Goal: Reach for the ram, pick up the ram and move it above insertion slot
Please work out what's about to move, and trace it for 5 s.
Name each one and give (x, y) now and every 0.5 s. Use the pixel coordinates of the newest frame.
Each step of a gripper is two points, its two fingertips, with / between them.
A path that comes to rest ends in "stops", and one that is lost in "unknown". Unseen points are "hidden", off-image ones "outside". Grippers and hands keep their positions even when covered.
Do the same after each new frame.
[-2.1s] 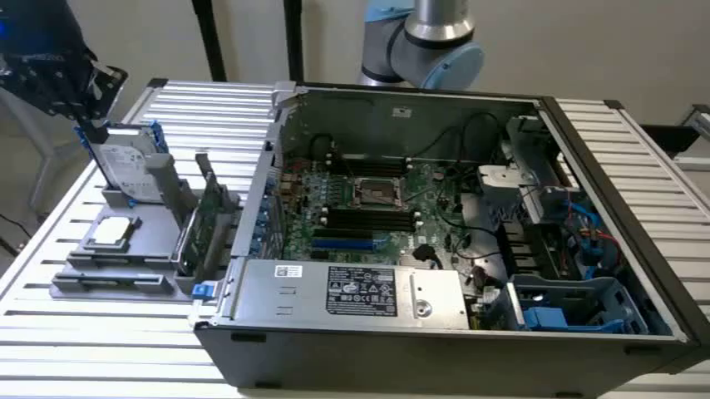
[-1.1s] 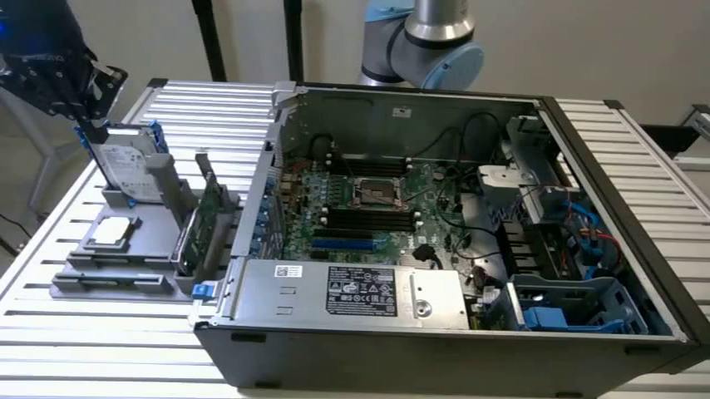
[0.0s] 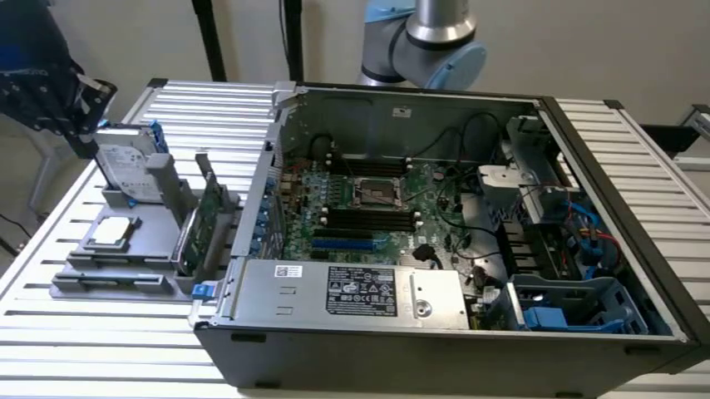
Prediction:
gripper: (93, 153)/(92, 153) (85, 164)/(85, 164) (82, 172)/(82, 172) (79, 181)/(79, 181) (75, 190)/(75, 190) stops

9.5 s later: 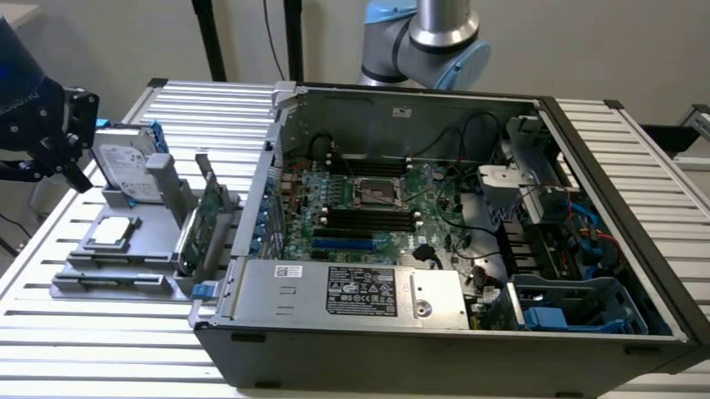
gripper: (85, 187)/(85, 188) (85, 187)/(84, 187) (81, 189)/(81, 189) (78, 192)/(77, 192) (77, 193)/(77, 194) (77, 195)/(76, 196) (77, 198)/(77, 198) (77, 199)/(77, 200) (78, 198)/(76, 202) (83, 193)/(73, 211) (87, 196)/(75, 219)

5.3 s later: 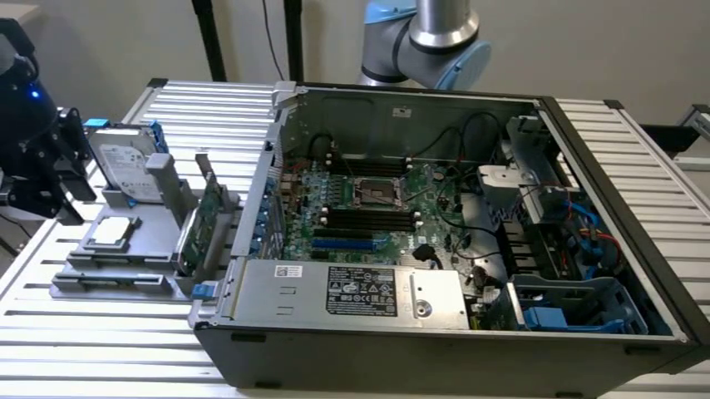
gripper: (88, 201)/(77, 223) (90, 208)/(79, 231) (92, 216)/(81, 239) (94, 223)/(83, 246) (97, 229)/(86, 253) (99, 236)/(88, 259) (102, 241)/(91, 264) (105, 246)/(94, 269) (108, 250)/(97, 274) (111, 255)/(100, 278) (114, 259)/(103, 282)

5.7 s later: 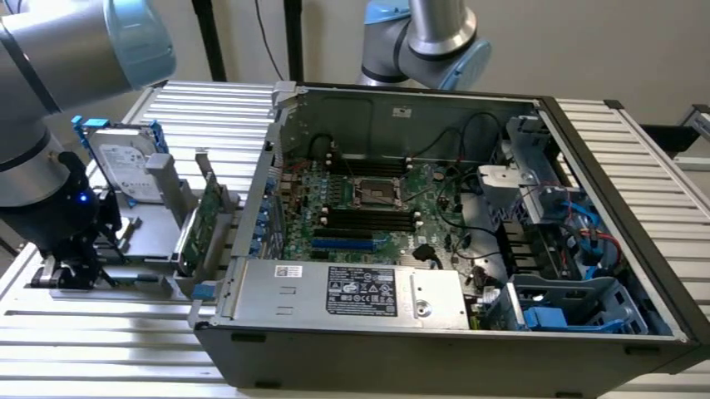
gripper: (118, 265)/(107, 287) (120, 268)/(110, 291) (120, 270)/(110, 293) (120, 272)/(111, 294) (121, 273)/(111, 294) (119, 278)/(114, 290) stops

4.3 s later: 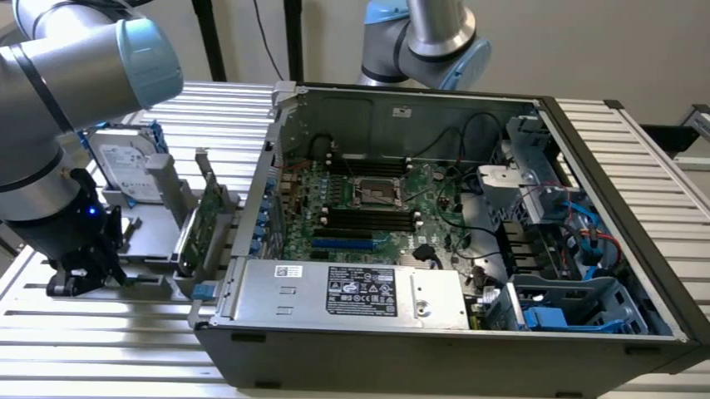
green RAM stick: (109, 280) (109, 280) (108, 280) (106, 277) (102, 273) (100, 266) (97, 257) (95, 248) (99, 237) (106, 226) (118, 213)
gripper: (117, 282)/(116, 285) (117, 282)/(116, 285) (116, 281)/(115, 283) (114, 278)/(113, 281) (111, 275)/(110, 278) (107, 269)/(105, 271) (99, 258)/(98, 261) (97, 249)/(96, 252) (101, 239)/(100, 242) (110, 228)/(109, 230) (124, 216)/(123, 219)

